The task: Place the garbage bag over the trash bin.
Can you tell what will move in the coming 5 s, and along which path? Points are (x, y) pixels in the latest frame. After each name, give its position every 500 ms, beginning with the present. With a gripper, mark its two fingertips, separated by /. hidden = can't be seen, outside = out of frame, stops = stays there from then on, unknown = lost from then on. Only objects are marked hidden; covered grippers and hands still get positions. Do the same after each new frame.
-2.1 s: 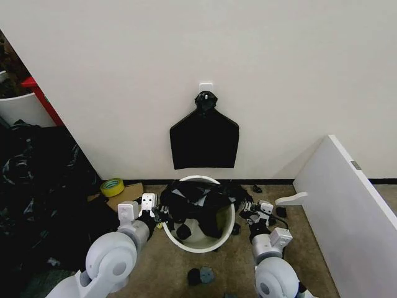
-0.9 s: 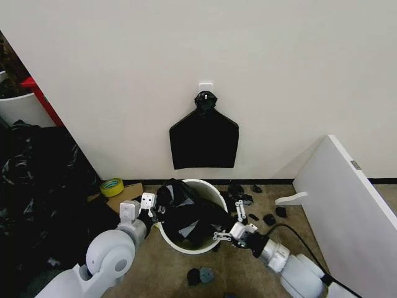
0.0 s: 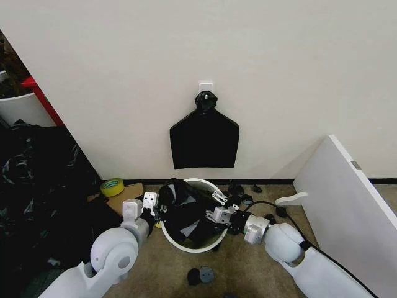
black garbage bag: (189, 212) (190, 214) (199, 207) (204, 207) (207, 206) (204, 201) (201, 196) (197, 192) (192, 189) (188, 185) (183, 179)
white round trash bin: (194, 215) (195, 218) (197, 222) (199, 220) (200, 218) (201, 215) (201, 211) (197, 205) (192, 199) (187, 192) (182, 184)
robot's left gripper: (166, 202)/(167, 202) (166, 204)/(168, 204) (168, 206)/(169, 206) (172, 203)/(173, 203) (171, 195)/(172, 195) (168, 188)/(169, 189) (169, 188)/(171, 189) (167, 188)/(169, 188) (168, 185)/(169, 185) (151, 178)/(152, 178) (145, 170)/(146, 170)
robot's right gripper: (201, 192)/(196, 203) (199, 193)/(199, 193) (210, 173)/(210, 173) (225, 174)/(225, 174) (228, 181)/(227, 183) (247, 165)/(234, 169) (228, 184)/(209, 194) (224, 197)/(217, 202) (215, 192)/(215, 193) (212, 209)/(212, 209) (208, 223)/(208, 223)

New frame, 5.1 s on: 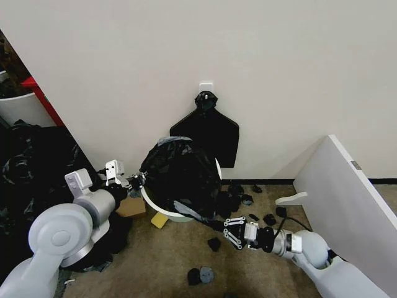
black garbage bag: (182, 178) (189, 176) (198, 176) (203, 178) (203, 169) (199, 175) (199, 188) (205, 210) (207, 214) (208, 215) (211, 216)
white round trash bin: (181, 182) (188, 178) (197, 177) (203, 179) (202, 173) (199, 178) (199, 189) (205, 206) (207, 208) (208, 209) (211, 210)
robot's left gripper: (146, 170)/(147, 170) (159, 175)/(160, 174) (166, 172)/(167, 171) (173, 175)/(174, 174) (169, 172)/(170, 172) (167, 174)/(168, 173) (168, 173)/(169, 173) (183, 187)/(184, 188) (181, 187)/(182, 188) (181, 186)/(182, 188) (187, 191)/(188, 192)
robot's right gripper: (207, 224)/(207, 224) (199, 213)/(199, 213) (198, 215)/(198, 215) (209, 217)/(209, 217) (234, 200)/(234, 205) (260, 184)/(255, 204) (250, 144)/(234, 166) (241, 173)/(234, 200) (238, 180)/(235, 193) (239, 185)/(239, 186) (238, 174)/(238, 174)

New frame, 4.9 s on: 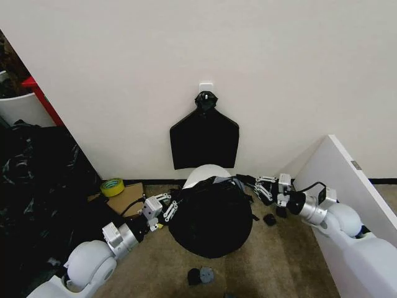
black garbage bag: (210, 217) (212, 213) (207, 196) (206, 189) (208, 193) (211, 195) (213, 196) (215, 197) (212, 199) (213, 202) (215, 204)
white round trash bin: (210, 210) (212, 209) (208, 196) (207, 190) (209, 193) (211, 195) (213, 195) (215, 196) (212, 199) (214, 202) (215, 204)
robot's left gripper: (185, 189)/(186, 190) (191, 192)/(192, 193) (174, 173)/(175, 174) (174, 173)/(175, 173) (175, 173)/(176, 173) (180, 177)/(182, 177) (181, 177)/(183, 178) (182, 177)/(183, 178) (179, 178)/(180, 179) (181, 181)/(183, 182) (183, 182)/(184, 183)
robot's right gripper: (239, 177)/(239, 177) (236, 175)/(236, 175) (265, 149)/(253, 150) (240, 174)/(226, 177) (215, 196)/(215, 196) (210, 201)/(210, 201) (208, 198)/(208, 198) (221, 188)/(220, 188) (205, 187)/(204, 187) (210, 173)/(210, 173) (219, 173)/(219, 173)

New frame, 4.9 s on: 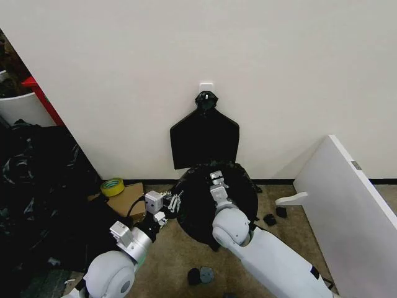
black garbage bag: (216, 204) (213, 203) (216, 204) (215, 203) (218, 200) (220, 200) (221, 201) (220, 201) (219, 200) (218, 198) (205, 190)
white round trash bin: (216, 204) (214, 203) (216, 204) (215, 203) (218, 200) (220, 200) (221, 201) (220, 201) (219, 200) (218, 199) (206, 192)
robot's left gripper: (183, 183)/(184, 183) (181, 182)/(182, 182) (183, 182)/(184, 183) (181, 182)/(182, 182) (182, 177)/(183, 178) (184, 179)/(186, 179) (184, 179)/(186, 179) (186, 180)/(187, 180) (184, 178)/(185, 179) (186, 180)/(187, 180) (177, 172)/(178, 173)
robot's right gripper: (219, 173)/(219, 173) (209, 179)/(208, 179) (215, 169)/(215, 169) (212, 178)/(212, 178) (213, 206)/(213, 206) (220, 195)/(220, 195) (210, 196)/(210, 196) (218, 188)/(218, 188) (209, 174)/(209, 174) (218, 164)/(218, 164) (209, 166)/(206, 167)

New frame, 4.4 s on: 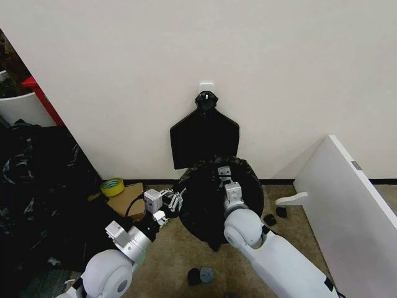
black garbage bag: (220, 200) (208, 192) (195, 184) (182, 176) (181, 175) (186, 178) (190, 189) (191, 208) (189, 217) (189, 221) (189, 221)
white round trash bin: (220, 200) (209, 194) (197, 187) (185, 181) (186, 180) (189, 182) (191, 193) (192, 212) (189, 221) stops
robot's left gripper: (186, 179)/(187, 180) (179, 174)/(180, 174) (171, 172)/(172, 172) (154, 181)/(154, 180) (151, 181)/(152, 180) (155, 183)/(155, 182) (159, 185)/(160, 184) (159, 205)/(160, 204) (163, 215)/(166, 213) (147, 223)/(163, 216) (131, 220)/(154, 210)
robot's right gripper: (217, 163)/(217, 163) (212, 167)/(211, 167) (205, 172)/(190, 184) (258, 184)/(229, 188) (232, 199)/(206, 207) (236, 195)/(210, 208) (243, 202)/(215, 212) (263, 175)/(232, 179) (261, 175)/(231, 178) (260, 175)/(230, 178) (259, 178)/(230, 180)

